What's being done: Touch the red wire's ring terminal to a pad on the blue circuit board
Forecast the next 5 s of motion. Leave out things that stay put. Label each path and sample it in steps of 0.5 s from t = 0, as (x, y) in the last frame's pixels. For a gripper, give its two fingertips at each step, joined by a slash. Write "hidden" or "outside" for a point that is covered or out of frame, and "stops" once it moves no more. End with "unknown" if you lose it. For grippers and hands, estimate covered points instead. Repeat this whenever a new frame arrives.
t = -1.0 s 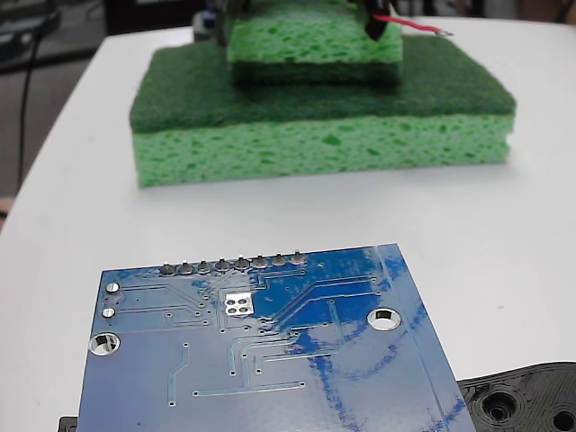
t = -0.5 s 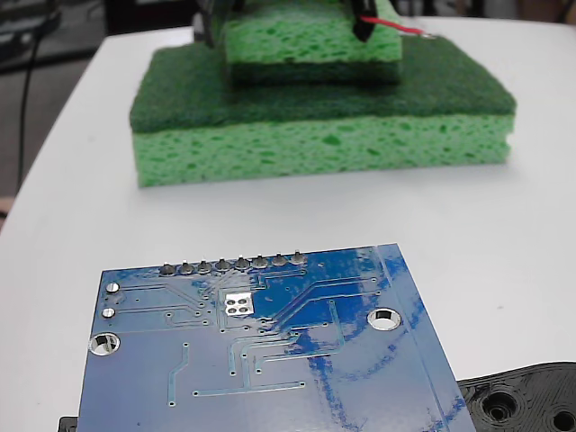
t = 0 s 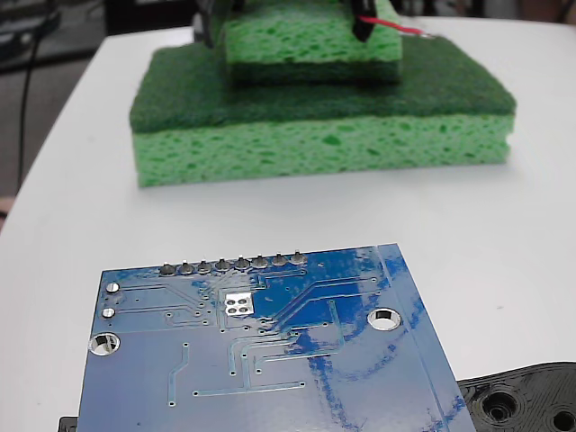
red wire with ring terminal: (398, 27) (396, 3) hidden hidden (160, 5) (162, 115) (220, 173) (227, 205) (244, 239) (251, 249) (252, 248)
black robot gripper: (211, 47)/(362, 41) (198, 25)/(352, 19) outside outside outside (16, 104)/(183, 86) (42, 130)/(230, 122) (52, 150)/(235, 148) (67, 170)/(248, 175) (69, 179)/(253, 184) (69, 179)/(253, 184)

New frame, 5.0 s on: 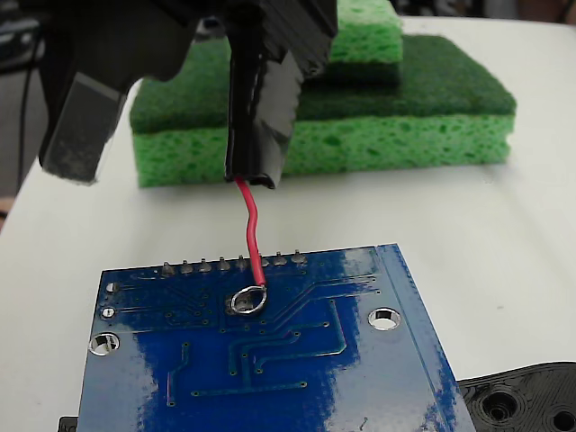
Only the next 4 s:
red wire with ring terminal: (252, 248) hidden hidden hidden hidden (409, 25) stops
black robot gripper: (69, 179)/(253, 184) outside outside outside outside (220, 46)/(372, 40) stops

